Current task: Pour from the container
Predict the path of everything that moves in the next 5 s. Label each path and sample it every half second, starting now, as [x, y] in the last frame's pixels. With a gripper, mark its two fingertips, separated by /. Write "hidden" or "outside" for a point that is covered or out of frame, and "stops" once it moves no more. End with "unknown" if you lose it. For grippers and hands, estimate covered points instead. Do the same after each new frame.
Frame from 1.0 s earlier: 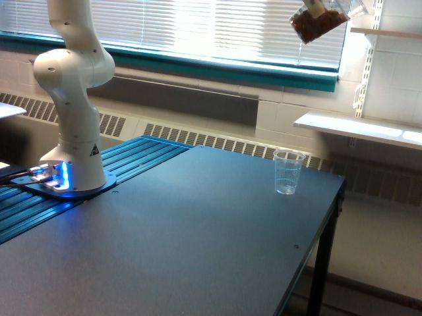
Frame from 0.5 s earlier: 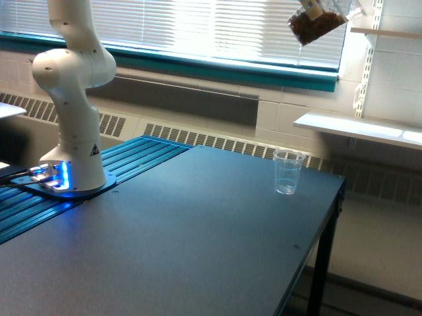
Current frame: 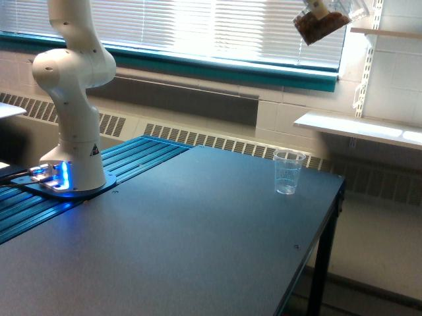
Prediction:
clear plastic pouring container: [330, 14] [321, 24] [303, 39] [288, 60] [280, 79] [270, 99] [267, 109] [266, 114] [265, 118] [266, 120] [267, 124]
brown beans: [318, 26] [311, 37] [294, 53] [280, 72] [272, 88] [264, 108] [261, 118] [260, 123] [259, 126] [261, 128] [262, 132]
gripper: [326, 22]/[326, 23] [318, 34]/[317, 35] [297, 49]/[297, 49] [283, 70]/[282, 70] [277, 84]/[276, 84] [266, 107]/[265, 106] [265, 114]/[264, 114] [261, 121]/[260, 121] [261, 124]/[260, 124] [262, 125]/[261, 125] [263, 128]/[262, 129]

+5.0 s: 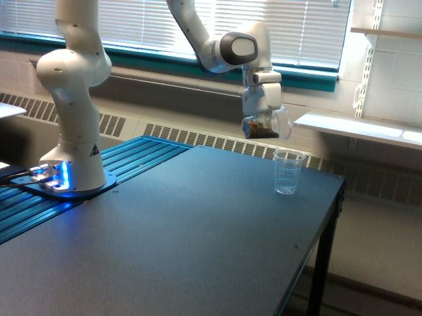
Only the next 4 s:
clear plastic pouring container: [267, 124] [271, 125] [274, 127] [273, 130] [273, 130] [275, 129] [276, 128] stops
brown beans: [262, 132] [265, 134] [268, 135] [269, 142] [273, 151] [277, 161] [281, 171] [284, 178] [286, 182]
gripper: [263, 128]/[262, 129] [264, 133]/[263, 133] [270, 131]/[269, 131] [269, 133]/[267, 133] [269, 133]/[268, 133] [270, 132]/[269, 132] [270, 132]/[269, 132] [274, 129]/[272, 130] [273, 130]/[272, 130]

